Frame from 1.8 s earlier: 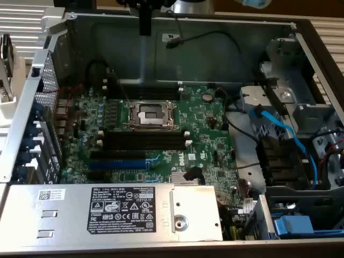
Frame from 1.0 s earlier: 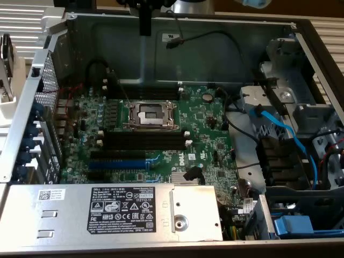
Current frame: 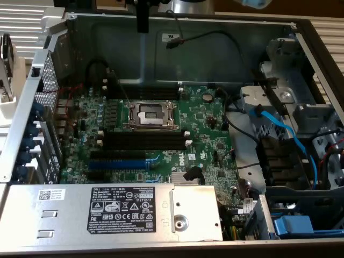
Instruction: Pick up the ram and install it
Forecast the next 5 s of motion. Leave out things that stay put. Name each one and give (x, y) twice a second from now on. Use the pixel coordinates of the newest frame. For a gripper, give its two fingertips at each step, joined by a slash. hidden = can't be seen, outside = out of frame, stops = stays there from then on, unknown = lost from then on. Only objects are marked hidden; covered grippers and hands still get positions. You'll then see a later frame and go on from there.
gripper: (142, 29)/(141, 29) (134, 25)/(134, 25) (126, 24)/(126, 24) (116, 23)/(116, 23) (102, 23)/(102, 23) (84, 22)/(84, 22) (66, 22)/(66, 22) (48, 22)/(47, 22) (29, 21)/(29, 21) (10, 21)/(10, 21) outside

